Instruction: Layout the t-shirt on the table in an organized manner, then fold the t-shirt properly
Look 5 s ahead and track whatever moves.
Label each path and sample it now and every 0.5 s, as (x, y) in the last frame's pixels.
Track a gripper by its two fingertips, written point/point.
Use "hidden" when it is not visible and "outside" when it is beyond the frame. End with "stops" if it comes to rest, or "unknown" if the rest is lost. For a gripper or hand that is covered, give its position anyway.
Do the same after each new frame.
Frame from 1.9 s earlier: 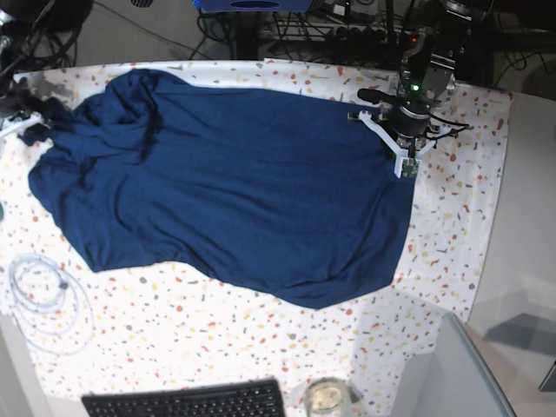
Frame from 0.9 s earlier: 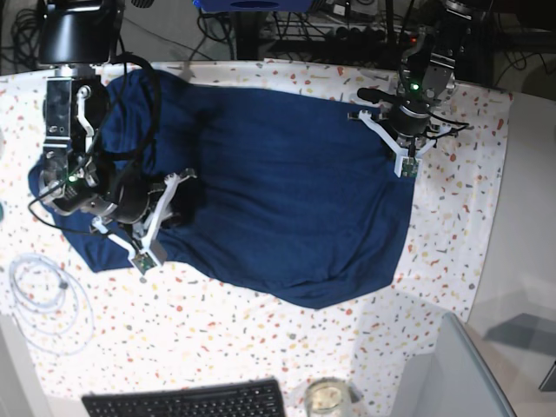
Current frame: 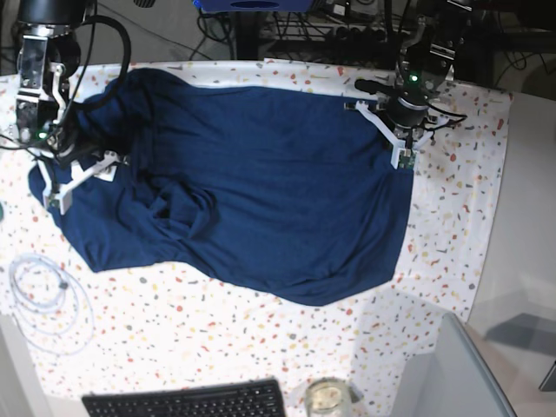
navy blue t-shirt: (232, 184) (232, 183) (228, 182) (226, 180) (228, 179) (228, 179) (228, 179) (228, 180) (229, 192) (230, 212) (230, 233)
robot's left gripper: (382, 143)/(382, 143) (382, 143)/(382, 143) (385, 144)/(385, 144) (384, 140)/(384, 140) (425, 160)/(425, 161) (436, 165)/(414, 174) (430, 168)/(397, 176) (409, 173)/(408, 173) (417, 184)/(416, 184) (425, 294)/(423, 295) (402, 294)/(401, 294)
robot's right gripper: (109, 176)/(76, 165) (76, 171)/(75, 170) (20, 143)/(19, 142) (22, 113)/(21, 113) (25, 112)/(24, 112) (26, 112)/(24, 112) (26, 112)/(25, 112) (26, 112)/(25, 112) (25, 120)/(24, 119) outside (2, 236)/(0, 236)

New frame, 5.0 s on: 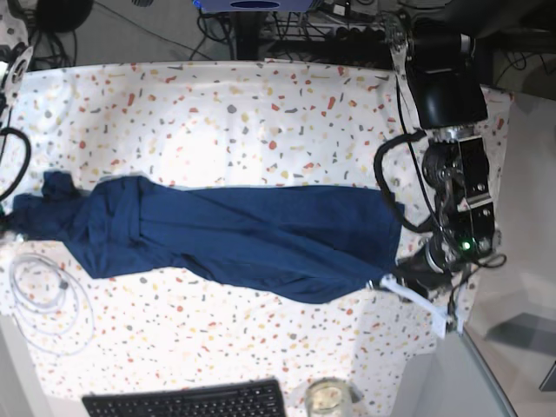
navy blue t-shirt: (230, 233) (232, 232) (226, 228) (226, 225) (226, 222) (219, 220) (221, 218) (214, 222) (217, 290) (178, 369) (193, 327)
robot's left gripper: (402, 294)/(401, 294) (414, 189)/(413, 190) (429, 249)/(428, 249) (413, 187)/(412, 187) (457, 221)/(456, 221) (424, 192)/(423, 191) (456, 217)/(455, 216) (445, 272)/(444, 272) (445, 375)/(444, 376) outside (451, 386)/(450, 386)
robot's right gripper: (2, 236)/(0, 236) outside outside (6, 183)/(5, 183) outside outside outside outside outside outside outside

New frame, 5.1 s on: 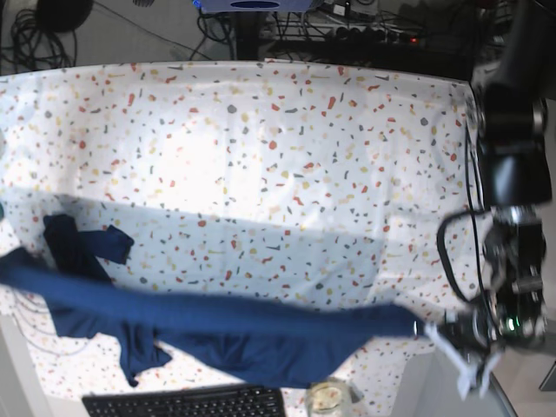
navy blue t-shirt: (195, 318) (222, 243) (228, 213) (228, 208) (229, 206) (230, 205) (230, 204) (238, 197) (247, 194) stops
robot's left gripper: (450, 354)/(448, 354) (470, 189)/(469, 189) (462, 136)/(461, 136) (471, 128)/(470, 128) (475, 116)/(459, 120) (474, 177)/(473, 177) (409, 204)/(409, 204) (442, 179)/(442, 179) (471, 179)/(471, 179) (518, 135)/(517, 135) (513, 137)/(512, 137)
robot's right gripper: outside outside (21, 134)/(20, 134) (19, 134)/(18, 134) (9, 137)/outside (16, 161)/outside (36, 152)/(35, 152) (19, 160)/(18, 160) (134, 215)/(101, 224) (145, 210)/(111, 219) (149, 204)/(136, 208)

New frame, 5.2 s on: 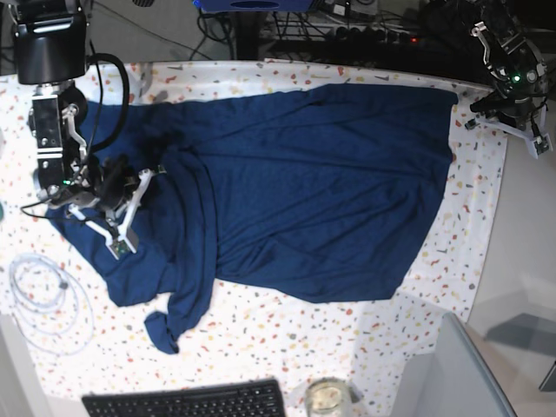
navy blue t-shirt: (248, 194) (256, 198) (265, 204) (265, 204) (265, 204) (265, 204) (261, 207) (250, 214) (244, 217) stops
robot's left gripper: (508, 130)/(508, 130) (508, 136)/(508, 136) (515, 139)/(515, 139) (476, 111)/(476, 111) (464, 102)/(463, 102) (461, 98)/(437, 104) (457, 117)/(456, 117) (458, 180)/(457, 180) (432, 224)/(432, 225) (437, 214)/(437, 214) (437, 241)/(436, 242)
robot's right gripper: (143, 209)/(142, 209) (133, 262)/(132, 262) (131, 288)/(130, 288) (110, 251)/(79, 259) (111, 216)/(78, 224) (112, 208)/(80, 215) (113, 197)/(80, 205) (112, 195)/(80, 203) (114, 181)/(82, 188) (98, 181)/(67, 186) (115, 175)/(85, 185)

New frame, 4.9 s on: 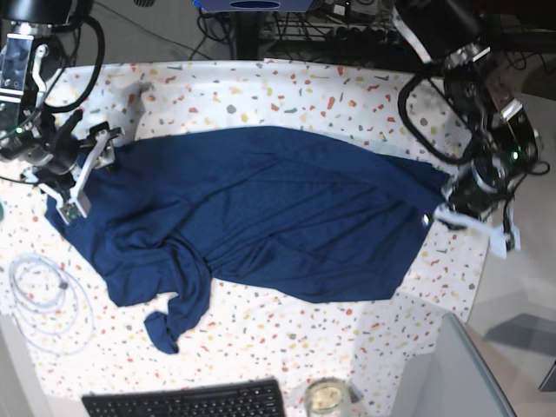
navy blue t-shirt: (243, 218) (241, 218) (241, 218) (241, 218) (241, 218) (240, 218) (239, 218) (238, 217) (236, 217) (234, 217) (231, 218)
robot's left gripper: (446, 220)/(446, 221) (395, 264)/(395, 264) (426, 247)/(402, 266) (416, 198)/(404, 207) (424, 204)/(400, 221) (414, 207)/(390, 224) (397, 218)/(396, 219) (404, 223)/(403, 223) (441, 230)/(441, 231) (440, 211)/(439, 212) (440, 215)/(440, 215)
robot's right gripper: (115, 174)/(85, 184) (116, 169)/(87, 178) (116, 169)/(87, 178) (115, 172)/(86, 180) (114, 171)/(85, 179) (114, 171)/(85, 179) (115, 171)/(86, 179) (77, 180)/(48, 182) (56, 165)/(27, 168) (40, 154)/(7, 160) (36, 154)/(30, 155)

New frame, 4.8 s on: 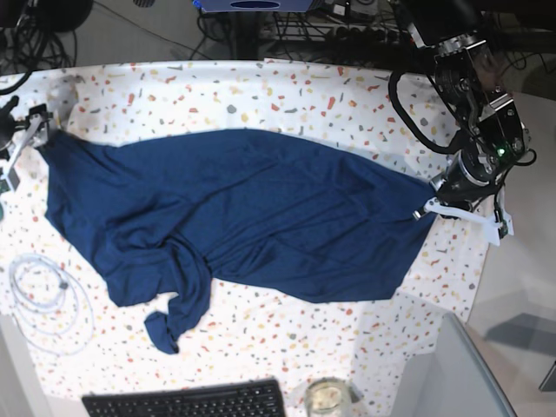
navy blue t-shirt: (233, 216) (228, 220) (232, 218) (229, 220) (226, 225) (221, 231) (216, 230) stops
robot's left gripper: (440, 213)/(440, 214) (451, 232)/(451, 232) (447, 208)/(447, 209) (447, 211)/(447, 212) (476, 245)/(475, 245) (473, 258)/(473, 258) (410, 178)/(400, 181) (413, 143)/(376, 159) (388, 153)/(351, 166) (374, 159)/(364, 163) (372, 164)/(372, 164)
robot's right gripper: (49, 152)/(18, 159) (26, 162)/(25, 163) (52, 165)/(20, 174) (57, 161)/(56, 161) outside outside (13, 185)/(13, 185) stops

